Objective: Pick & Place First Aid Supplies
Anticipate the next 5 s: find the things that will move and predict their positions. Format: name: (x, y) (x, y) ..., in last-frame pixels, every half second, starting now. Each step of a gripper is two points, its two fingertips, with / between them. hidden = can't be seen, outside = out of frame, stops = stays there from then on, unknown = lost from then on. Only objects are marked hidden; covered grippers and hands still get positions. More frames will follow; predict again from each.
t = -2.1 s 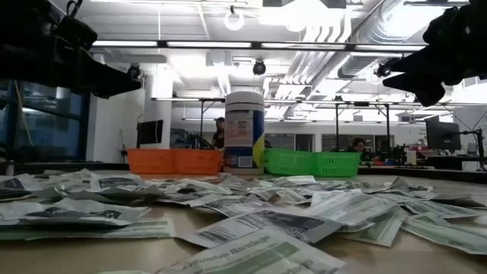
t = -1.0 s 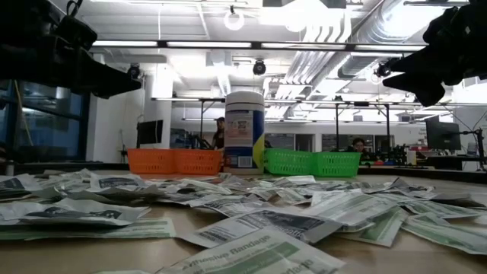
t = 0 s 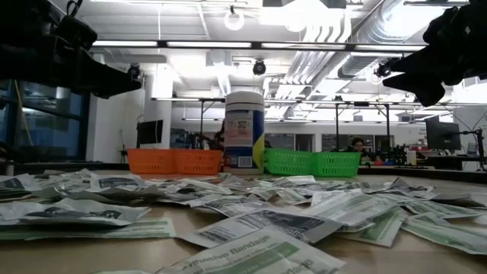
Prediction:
robot's right gripper: (389, 70)/(383, 83) (389, 70)/(383, 83) (389, 70)/(383, 83) (390, 66)/(386, 85) (381, 86)/(385, 98) (375, 129)/(389, 134) (393, 155)/(413, 157) (393, 179)/(413, 178) (392, 190)/(412, 189) (397, 193)/(406, 192) (398, 187)/(398, 187)

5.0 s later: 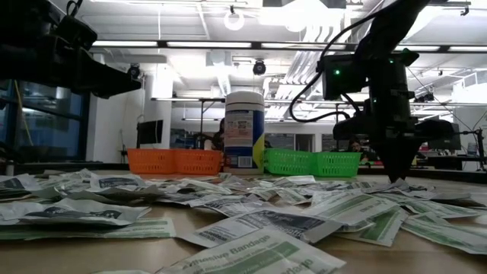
small white packet: (390, 186) (380, 180) (363, 160) (346, 141) (335, 134) (331, 146) (330, 151) hidden hidden hidden hidden
robot's right gripper: (398, 187)/(398, 187) (385, 175)/(385, 175) (363, 144)/(363, 144) (353, 129)/(353, 129) (350, 128)/(350, 128) (341, 147)/(341, 147) (341, 149)/(341, 149) (340, 149)/(347, 152) (333, 134)/(346, 140) (361, 140)/(374, 145) (411, 151)/(426, 152)

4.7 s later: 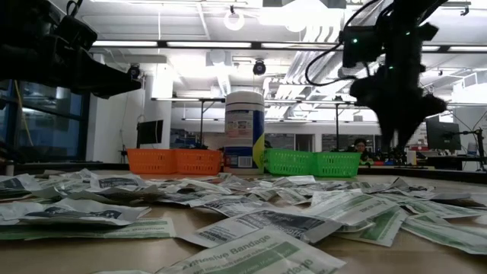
adhesive bandage packet: (418, 194) (418, 194) (418, 194) (418, 194) (418, 193) (418, 193) (384, 174) (345, 140) (333, 144) (327, 149) (327, 156)
robot's right gripper: (390, 146)/(403, 148) (412, 163)/(430, 166) (419, 177)/(439, 180) (423, 197)/(443, 198) (434, 198)/(441, 198) (430, 190)/(431, 190) (402, 166)/(402, 166) (358, 131)/(358, 131) (350, 131)/(350, 131) (334, 150)/(334, 150) (331, 148)/(337, 152)

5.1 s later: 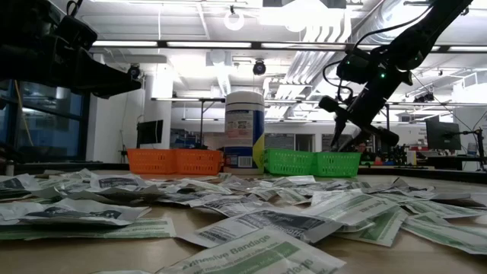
small white packet: (355, 186) (355, 186) (355, 186) (355, 186) (355, 186) (356, 185) (357, 183) (355, 180) (353, 177) (356, 170) (319, 139)
robot's right gripper: (330, 148)/(338, 152) (322, 131)/(331, 138) (326, 120)/(330, 129) (365, 136)/(357, 140) (366, 166)/(355, 165) (354, 184)/(345, 180) (364, 200)/(354, 196) (367, 201)/(363, 200) (362, 197)/(362, 197) (357, 179)/(357, 179) (310, 137)/(310, 137)

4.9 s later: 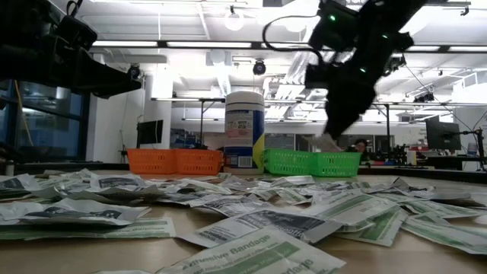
small white packet: (323, 143) (301, 123) (293, 136) (286, 149) (285, 150) (285, 151) hidden hidden hidden hidden hidden
robot's right gripper: (319, 147)/(319, 147) (303, 127)/(303, 127) (296, 138)/(296, 138) (290, 150)/(290, 150) (290, 152)/(290, 152) (289, 152)/(290, 152) (285, 151)/(292, 152) (283, 151)/(289, 152) (288, 140)/(293, 141) (305, 138)/(306, 141) (381, 158)/(377, 163)

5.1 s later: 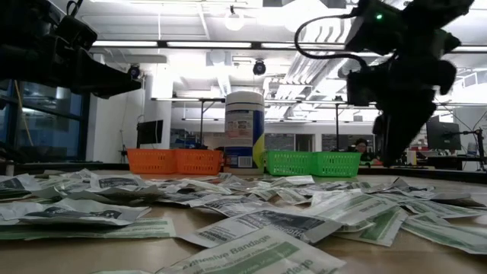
small white packet: (396, 186) (396, 186) (396, 186) (394, 180) (392, 175) (384, 162) (347, 128) (308, 118) (287, 129) (280, 143) (287, 153)
black and white wipe packet: (415, 191) (415, 191) (415, 191) (419, 190) (424, 188) (430, 189) (441, 198) stops
robot's right gripper: (391, 161)/(387, 167) (403, 167)/(403, 176) (396, 174)/(399, 183) (400, 185)/(403, 194) (396, 190)/(396, 191) (372, 156)/(372, 156) (339, 124)/(339, 124) (303, 115)/(303, 115) (284, 126)/(284, 126) (281, 140)/(281, 140) (285, 148)/(286, 149)

